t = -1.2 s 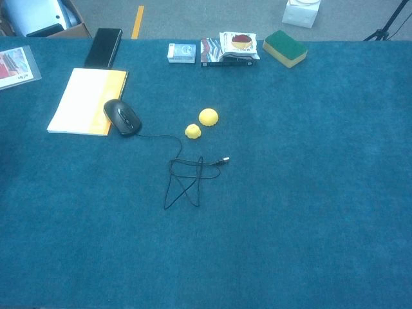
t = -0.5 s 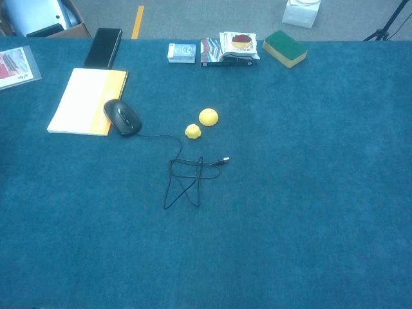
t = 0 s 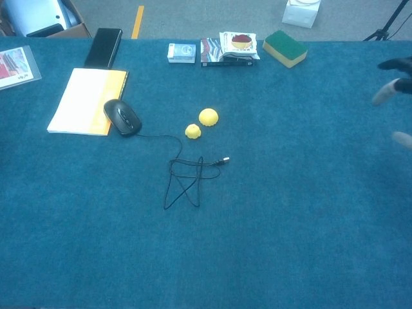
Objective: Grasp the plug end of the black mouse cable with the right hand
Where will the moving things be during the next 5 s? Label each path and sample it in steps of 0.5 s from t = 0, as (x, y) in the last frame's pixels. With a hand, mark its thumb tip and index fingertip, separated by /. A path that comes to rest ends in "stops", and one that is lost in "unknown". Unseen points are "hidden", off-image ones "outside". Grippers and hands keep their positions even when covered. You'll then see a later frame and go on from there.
right robot hand: (394, 135)/(375, 102) (328, 138)/(312, 114) (290, 139)/(274, 122) (266, 148)/(250, 135) (248, 157)/(231, 144) (236, 163)/(218, 151) (227, 166)/(209, 153) (226, 166)/(209, 155) (226, 167)/(213, 158) (225, 167)/(216, 161) (225, 166)/(221, 163)

